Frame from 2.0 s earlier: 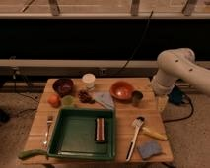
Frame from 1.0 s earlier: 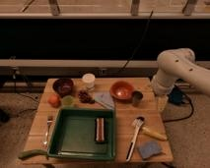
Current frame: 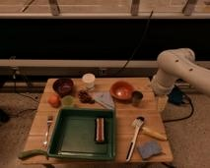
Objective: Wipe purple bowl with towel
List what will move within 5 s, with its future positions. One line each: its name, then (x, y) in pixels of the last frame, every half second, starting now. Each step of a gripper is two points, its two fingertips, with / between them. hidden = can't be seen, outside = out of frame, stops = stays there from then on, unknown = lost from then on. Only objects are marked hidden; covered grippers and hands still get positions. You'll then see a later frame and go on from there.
light blue-gray towel: (105, 99) (105, 99) (105, 99) (105, 99) (105, 99) (105, 99) (105, 100) (104, 100) (103, 98) (101, 95) (99, 92)
robot's right gripper: (156, 113)/(144, 93) (144, 109)/(132, 90) (126, 104)/(114, 87) (114, 103)/(100, 89) (109, 105)/(96, 93) (109, 108)/(95, 96) (108, 109)/(95, 99) (105, 108)/(99, 103) (103, 105)/(102, 105) (100, 99)/(99, 99) (97, 94)/(96, 94)

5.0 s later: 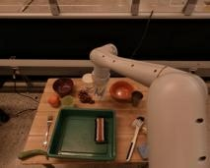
light blue-gray towel: (99, 92) (97, 89) (92, 87) (78, 84) (67, 84) (65, 86) (65, 85) (61, 85) (54, 88) (55, 91) (70, 88)
robot's right gripper: (97, 94)/(96, 94) (97, 94)/(96, 93) (90, 91)/(89, 90) (76, 87)/(75, 86) (66, 86)/(65, 86) (63, 88)/(62, 87) (63, 87)/(62, 87) (60, 86)/(59, 85) (51, 89)/(49, 89) (53, 94)/(52, 94) (68, 91)/(67, 91)

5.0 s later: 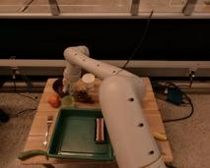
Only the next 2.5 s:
light blue-gray towel: (70, 88) (71, 83) (64, 85) (58, 87) (58, 88) (64, 88)
robot's right gripper: (68, 91)/(67, 91) (69, 86)/(68, 86) (60, 83)/(59, 82) (53, 87)/(52, 87) (54, 92)/(53, 92) (62, 90)/(60, 89)

